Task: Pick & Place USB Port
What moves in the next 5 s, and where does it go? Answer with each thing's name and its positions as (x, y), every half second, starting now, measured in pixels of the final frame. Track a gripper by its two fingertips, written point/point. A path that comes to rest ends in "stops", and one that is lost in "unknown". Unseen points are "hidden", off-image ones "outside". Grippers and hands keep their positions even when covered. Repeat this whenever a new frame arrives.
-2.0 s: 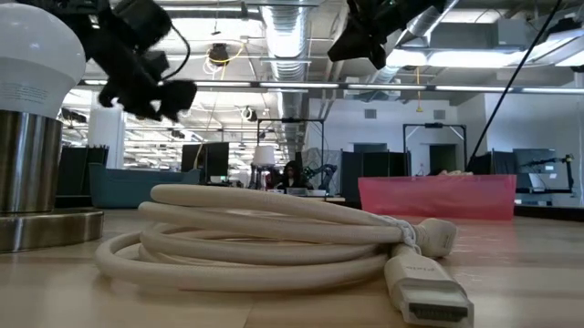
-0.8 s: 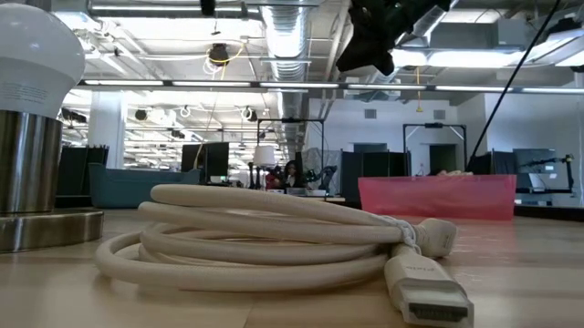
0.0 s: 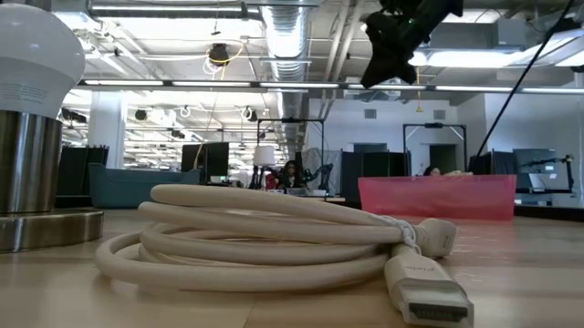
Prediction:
coiled white cable: (279, 246) (279, 246) (279, 246) (279, 246) (279, 246) (279, 246) (279, 246) (279, 246) (278, 245) (290, 221) (379, 116)
robot's left gripper: outside outside outside outside (273, 76)/(274, 76) (257, 117)/(257, 117) (254, 141)/(255, 140) (237, 187)/(251, 178) (232, 221)/(250, 214) (225, 240)/(234, 237) (291, 180)/(293, 178)
robot's right gripper: (362, 84)/(364, 86) (366, 88)/(368, 90) (369, 90)/(371, 92) (375, 97)/(377, 99) (379, 104)/(381, 106) (380, 105)/(382, 107) (379, 105)/(381, 106) (379, 105)/(381, 106) (379, 105)/(381, 106) (377, 103)/(379, 105) (381, 106)/(383, 107)

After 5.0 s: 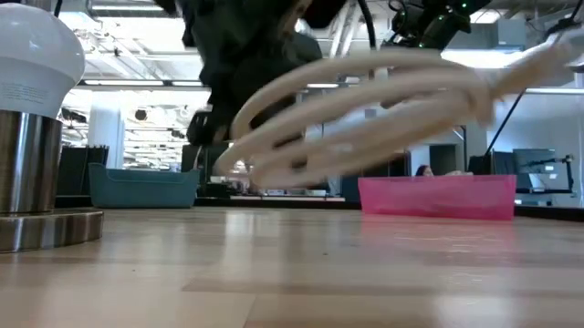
coiled white cable: (379, 116) (340, 101) (301, 86) (276, 76) (279, 68) (280, 67) (282, 65) (284, 63) (286, 63) (297, 62) (364, 78)
robot's left gripper: (291, 180)/(293, 178) (297, 52)/(298, 51) (259, 61)/(261, 60) (245, 78)/(246, 77) (251, 67)/(252, 67) (253, 67)/(253, 67) (254, 67)/(255, 66) (256, 65)/(257, 65) (258, 64)/(259, 63) (257, 64)/(260, 62) (251, 67)/(261, 62)
robot's right gripper: (381, 106)/(383, 107) (401, 114)/(403, 116) (384, 85)/(385, 89) (353, 36)/(353, 42) (319, 44)/(320, 55) (309, 18)/(310, 42) (314, 34)/(316, 55) (315, 37)/(317, 56) (299, 45)/(301, 56) (303, 46)/(304, 51) (369, 66)/(371, 69)

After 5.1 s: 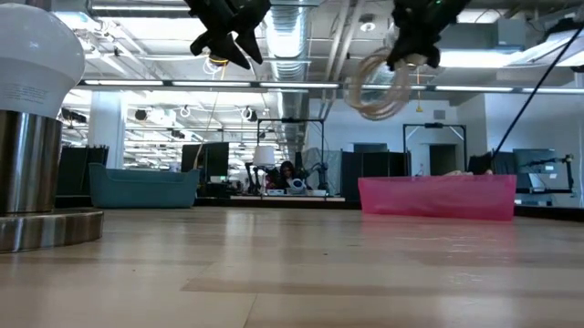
coiled white cable: (383, 84) (426, 108) (405, 135) (411, 150) (417, 165) (423, 174) (429, 179) (434, 183) stops
robot's left gripper: (250, 67)/(261, 63) (250, 67)/(261, 62) (250, 67)/(261, 62) (250, 67)/(261, 62) (250, 67)/(261, 62) (250, 67)/(261, 62) (253, 63)/(262, 59) (246, 24)/(251, 20) outside outside outside
robot's right gripper: (384, 66)/(385, 69) (427, 88)/(429, 91) (404, 114)/(406, 116) (413, 153)/(415, 155) (417, 155)/(425, 164) (418, 124)/(425, 132) (402, 73)/(408, 87) (404, 20)/(405, 39) outside/(416, 10) outside/(420, 14) outside/(419, 7)

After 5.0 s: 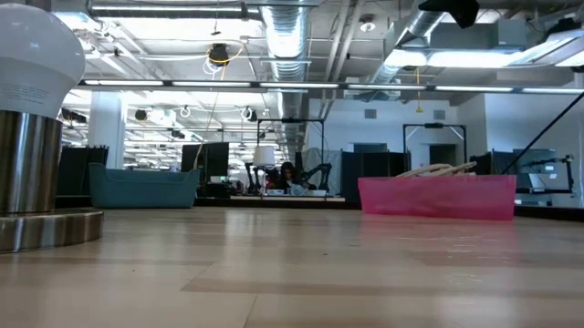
robot's right gripper: outside/(419, 7) outside outside outside outside/(470, 0) outside/(486, 19) (492, 3)/(479, 31) (460, 39)/(450, 62) (451, 69)/(444, 88) (443, 96)/(444, 109) (440, 115)/(441, 126)

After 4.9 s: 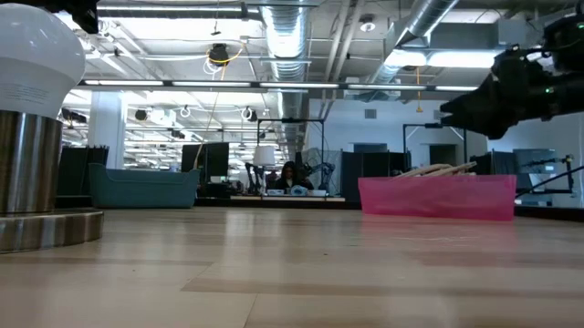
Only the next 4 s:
robot's left gripper: outside outside outside outside (131, 22)/(128, 20) stops
robot's right gripper: (441, 108)/(442, 119) (439, 119)/(441, 131) stops

